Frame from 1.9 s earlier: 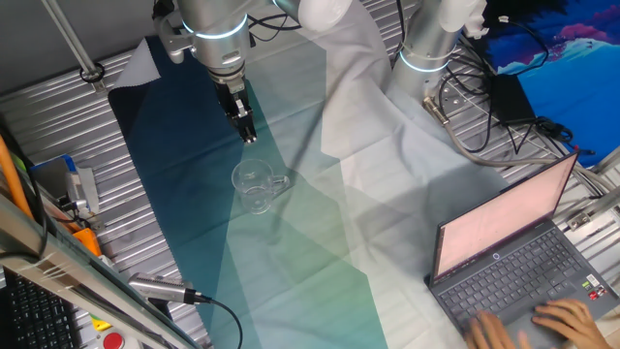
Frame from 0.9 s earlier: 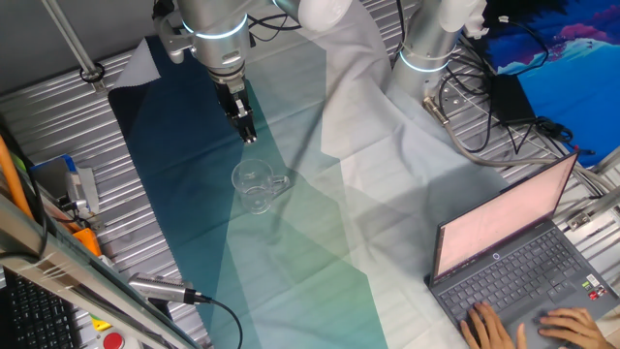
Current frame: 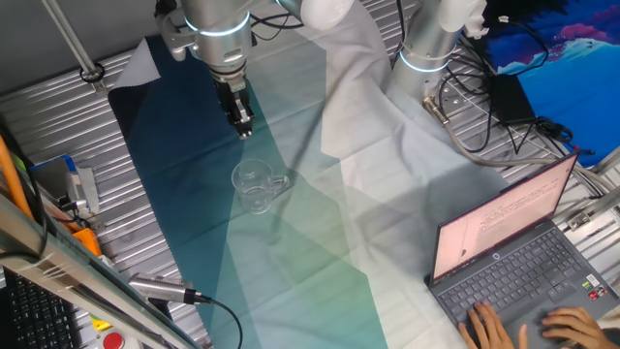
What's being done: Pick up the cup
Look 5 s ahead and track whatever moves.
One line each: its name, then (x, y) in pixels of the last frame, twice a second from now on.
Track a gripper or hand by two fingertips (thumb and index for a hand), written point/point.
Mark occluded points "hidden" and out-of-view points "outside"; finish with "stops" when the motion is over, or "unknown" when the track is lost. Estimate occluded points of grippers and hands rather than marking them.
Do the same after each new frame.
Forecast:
hand on the right: (562, 339)/(542, 321) (550, 331)/(540, 316) (552, 333)/(542, 319) (553, 334)/(543, 320) (555, 335)/(545, 320) (540, 328)/(539, 315) (535, 326)/(535, 314) stops
gripper: (243, 135)/(236, 122) (240, 128)/(240, 128) (240, 129)/(240, 129) (240, 128)/(240, 128) (240, 128)/(240, 128) (241, 128)/(241, 128) (244, 140)/(238, 134) (240, 154)/(228, 137) (231, 170)/(225, 147) (232, 186)/(229, 162) (235, 186)/(227, 160)

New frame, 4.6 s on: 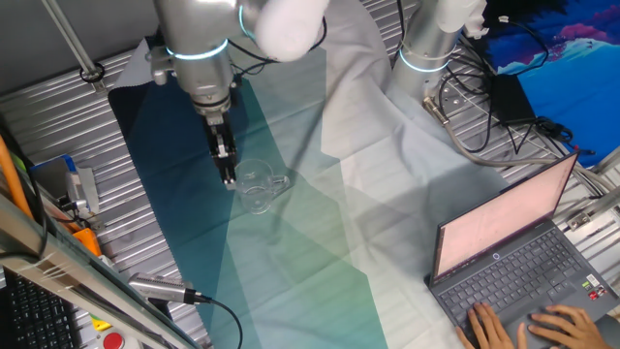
hand on the right: (529, 327)/(531, 316) (532, 326)/(534, 315) (536, 326)/(537, 313) (540, 325)/(541, 311) (547, 323)/(545, 306) (554, 320)/(550, 301) (561, 318)/(555, 297) (568, 316)/(560, 292) (568, 315)/(558, 292) (554, 284)/(542, 260) (546, 312)/(543, 296)
gripper: (232, 186)/(229, 162) (235, 186)/(227, 160) (237, 186)/(224, 160) (236, 185)/(225, 160) (236, 186)/(225, 162) (239, 195)/(231, 167) (239, 196)/(230, 166) (239, 196)/(231, 166) (239, 196)/(231, 166) (250, 194)/(241, 165) (269, 190)/(252, 160)

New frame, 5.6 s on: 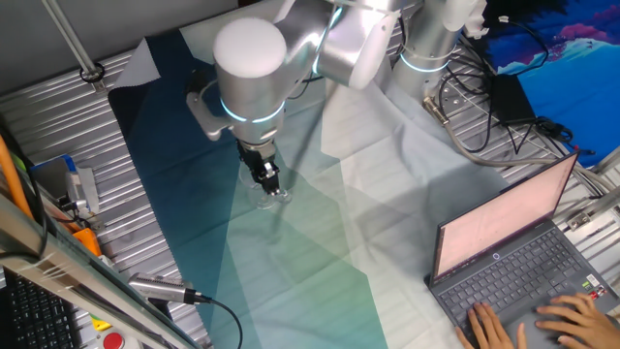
hand on the right: (538, 324)/(538, 309) (538, 323)/(538, 308) (538, 323)/(538, 308) (546, 314)/(538, 294) (538, 309)/(519, 289) (555, 309)/(536, 292) (572, 309)/(557, 291) (571, 310)/(556, 289) (569, 311)/(556, 288) (561, 311)/(547, 287) (542, 309)/(525, 287)
gripper: (268, 189)/(250, 163) (268, 190)/(245, 158) (263, 187)/(238, 155) (261, 187)/(236, 155) (261, 185)/(237, 154) (264, 182)/(243, 156) (267, 184)/(245, 157) (267, 186)/(246, 157) (269, 191)/(247, 161) stops

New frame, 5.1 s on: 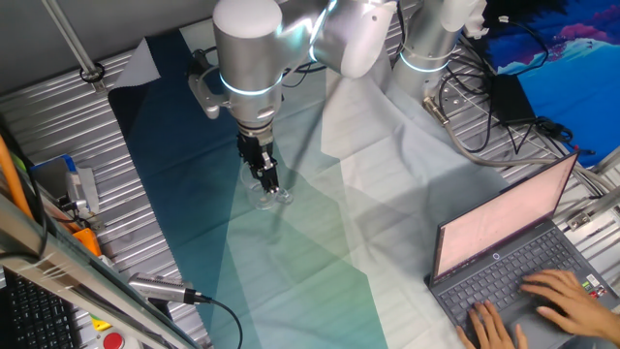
hand on the right: (539, 309)/(521, 287) (532, 310)/(511, 290) (532, 311)/(511, 289) (545, 311)/(526, 290) (559, 311)/(541, 292) (569, 311)/(553, 292) (566, 312)/(550, 289) (526, 310)/(508, 288) (527, 315)/(515, 295) (529, 319)/(523, 302) (530, 324)/(531, 309)

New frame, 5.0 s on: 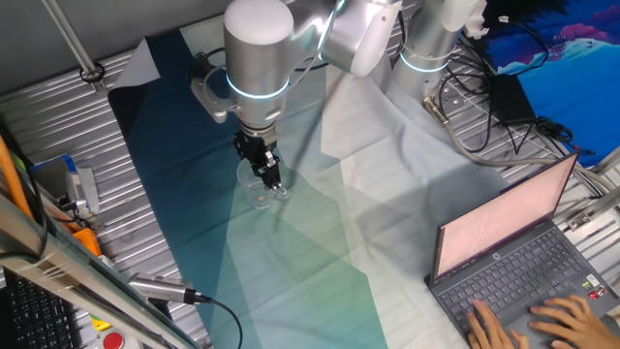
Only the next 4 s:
clear glass cup with handle: (261, 182) (261, 182) (260, 182) (259, 179) (259, 172) (249, 153) (242, 138) (240, 125) (240, 125)
hand on the right: (530, 324)/(531, 309) (532, 321)/(533, 307) (533, 321)/(534, 308) (538, 323)/(538, 310) (550, 328)/(544, 312) (552, 329)/(546, 314) (549, 327)/(546, 312) (545, 326)/(547, 315) (548, 333)/(545, 322)
gripper: (268, 187)/(246, 159) (268, 187)/(246, 159) (267, 187)/(245, 159) (267, 185)/(244, 157) (267, 174)/(241, 146) (260, 155)/(231, 129) (253, 136)/(221, 110) (253, 123)/(219, 98) (252, 125)/(220, 99)

